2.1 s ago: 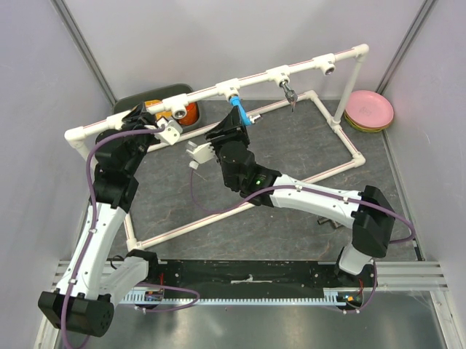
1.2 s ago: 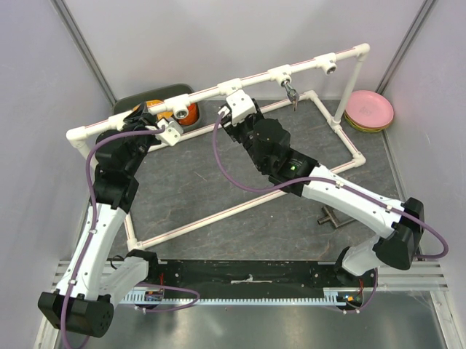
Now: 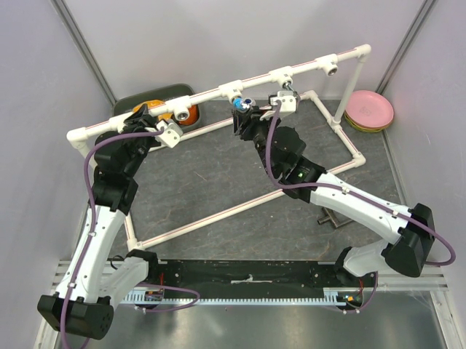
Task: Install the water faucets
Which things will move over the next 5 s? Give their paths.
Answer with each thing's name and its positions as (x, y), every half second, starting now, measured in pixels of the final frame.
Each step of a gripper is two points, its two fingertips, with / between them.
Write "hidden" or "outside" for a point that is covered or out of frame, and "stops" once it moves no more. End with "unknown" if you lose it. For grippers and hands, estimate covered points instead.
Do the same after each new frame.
robot's right gripper: (237, 107)/(249, 107) (241, 104)/(250, 108) (270, 72)/(301, 69) (248, 118)/(271, 89) (263, 127)/(260, 101) (260, 118)/(249, 95) (258, 108)/(254, 96) (261, 107)/(263, 96) (266, 125)/(272, 112) (260, 88)/(290, 74) (232, 94)/(256, 90)

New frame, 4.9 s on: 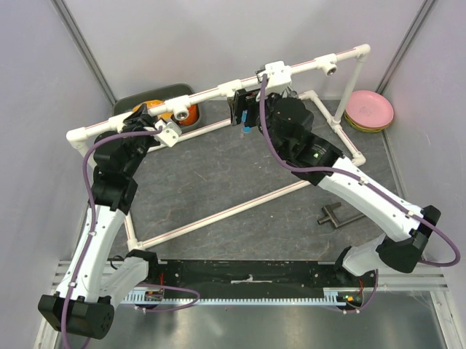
robot's right gripper: (230, 98)/(254, 91) (241, 100)/(262, 98) (243, 102)/(253, 104) (253, 102)/(256, 109) (266, 96)/(272, 109) (275, 93)/(306, 79) (264, 136)/(273, 105) (257, 129)/(252, 105) (249, 112)/(247, 106) (244, 114)/(248, 106) (238, 113)/(250, 110)

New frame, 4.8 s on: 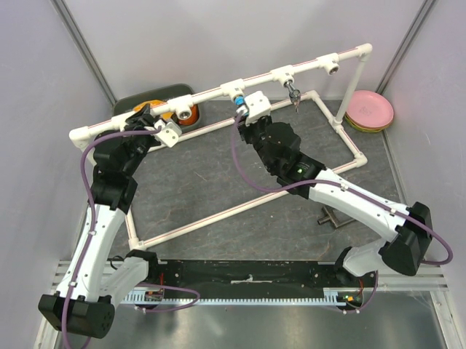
robot's right gripper: (240, 113)/(250, 108) (242, 107)/(250, 112) (255, 92)/(268, 101) (247, 110)/(277, 87) (256, 145)/(256, 119) (259, 133)/(248, 112) (256, 120)/(248, 102) (254, 118)/(247, 101) (242, 126)/(250, 105) (254, 85)/(274, 77) (242, 129)/(255, 100)

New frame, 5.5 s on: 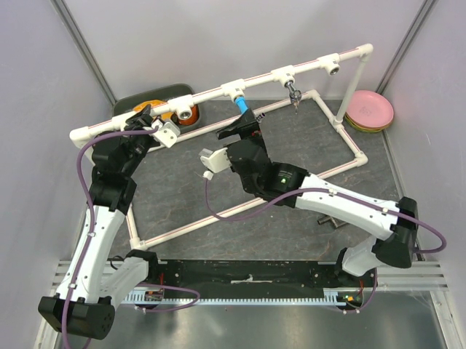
robot's right gripper: (257, 134)/(249, 110) (254, 117)/(247, 101) (252, 115)/(247, 100) (242, 125)/(252, 107) (231, 124)/(248, 108) (239, 124)/(259, 100) (236, 126)/(246, 98) (246, 130)/(251, 104) (240, 112)/(242, 103) (238, 114)/(247, 105) (237, 110)/(250, 106)

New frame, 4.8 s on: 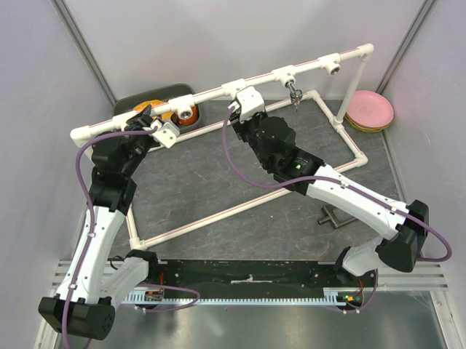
robot's left gripper: (152, 107)/(159, 113) (152, 107)/(159, 114) (152, 107)/(159, 114) (152, 107)/(159, 113) (152, 107)/(158, 113) (152, 107)/(158, 113) (152, 107)/(158, 113) (152, 108)/(159, 114) (154, 109)/(160, 115) (152, 108)/(159, 114) (134, 105)/(160, 120)
robot's right gripper: (237, 112)/(249, 105) (236, 109)/(250, 107) (237, 107)/(249, 108) (240, 105)/(263, 104) (241, 91)/(275, 80) (238, 111)/(262, 100) (241, 106)/(254, 101) (237, 107)/(249, 105) (237, 106)/(250, 107) (249, 100)/(276, 99) (332, 115)/(366, 112)

